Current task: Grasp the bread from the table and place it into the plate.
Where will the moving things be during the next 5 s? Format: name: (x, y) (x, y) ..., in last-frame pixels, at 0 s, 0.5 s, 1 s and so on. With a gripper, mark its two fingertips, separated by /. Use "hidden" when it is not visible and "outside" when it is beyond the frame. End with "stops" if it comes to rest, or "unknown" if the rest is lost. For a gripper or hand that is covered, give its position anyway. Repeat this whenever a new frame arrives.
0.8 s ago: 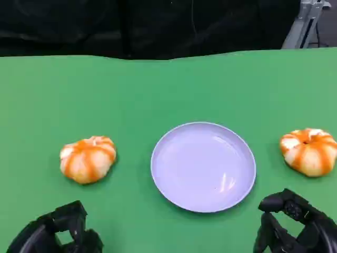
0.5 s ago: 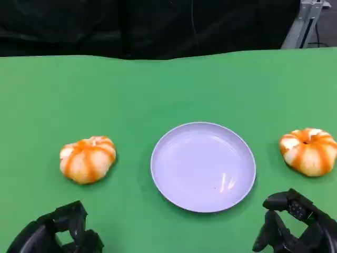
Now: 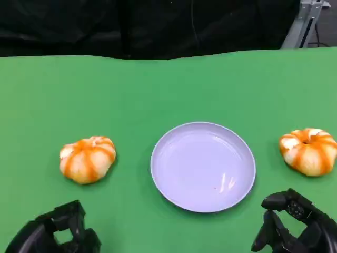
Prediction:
orange striped bread bun: (88, 160) (88, 160) (88, 160) (88, 160) (88, 160) (89, 160) (92, 158) (95, 152) (99, 146) (138, 150) (176, 155)
left gripper: (90, 232)/(78, 234) (94, 207)/(95, 169) (96, 185)/(106, 126) (92, 176)/(100, 125) (89, 179)/(93, 135) (90, 177)/(99, 139) (94, 175)/(104, 139) (98, 170)/(106, 136) (101, 164)/(108, 132) (139, 170)/(147, 137) (178, 176)/(186, 141)
right gripper: (269, 212)/(262, 204) (266, 209)/(260, 202) (264, 208)/(257, 201) (263, 209)/(256, 202) (262, 210)/(255, 203) stops

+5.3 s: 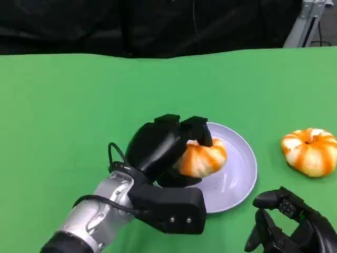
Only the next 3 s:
orange striped bread bun: (200, 157) (189, 178) stops
left gripper: (201, 180)/(209, 144) (185, 199)/(205, 162) (191, 206)/(201, 150) (178, 162)/(187, 140) (91, 217)/(78, 210) (87, 228)/(73, 226) (84, 240)/(68, 242)
right gripper: (260, 210)/(253, 204) (262, 210)/(255, 203) (262, 210)/(255, 203) (260, 212)/(253, 206) (265, 211)/(259, 204) stops

